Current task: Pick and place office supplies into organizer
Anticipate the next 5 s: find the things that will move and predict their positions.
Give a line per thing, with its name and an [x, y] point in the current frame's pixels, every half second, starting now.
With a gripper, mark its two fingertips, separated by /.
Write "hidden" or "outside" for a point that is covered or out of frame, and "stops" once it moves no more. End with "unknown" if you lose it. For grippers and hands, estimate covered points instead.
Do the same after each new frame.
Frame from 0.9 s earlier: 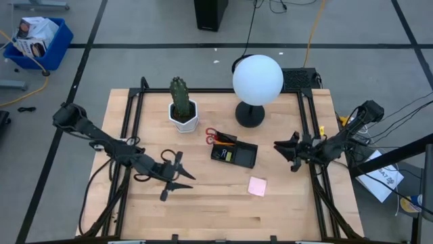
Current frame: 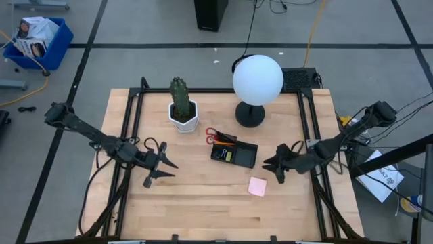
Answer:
pink sticky note pad: [257, 186] [257, 186] [257, 187] [256, 188] [254, 187] [248, 178] [242, 169] [245, 153] [246, 154] stops
robot's right gripper: [261, 166]/[262, 162] [267, 173]/[270, 169] [264, 183]/[267, 178] [260, 188]/[263, 184] [263, 188]/[263, 187] [256, 188]/[256, 188] [250, 169]/[250, 169] [254, 153]/[254, 153] [253, 154]/[253, 154] [252, 153]/[253, 152] [250, 155]/[250, 152]

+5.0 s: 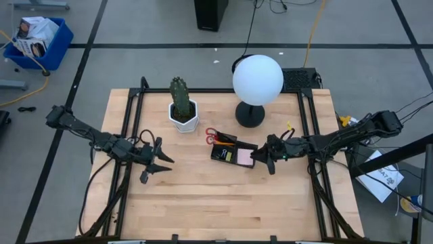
robot's left gripper: [174, 163]/[172, 170] [173, 167]/[170, 174] [170, 167]/[166, 174] [161, 157]/[158, 165] [167, 159]/[164, 166] stops
robot's right gripper: [250, 155]/[250, 152] [254, 155]/[254, 153] [262, 160]/[261, 158] [269, 160]/[268, 157] [269, 154]/[269, 152] stops

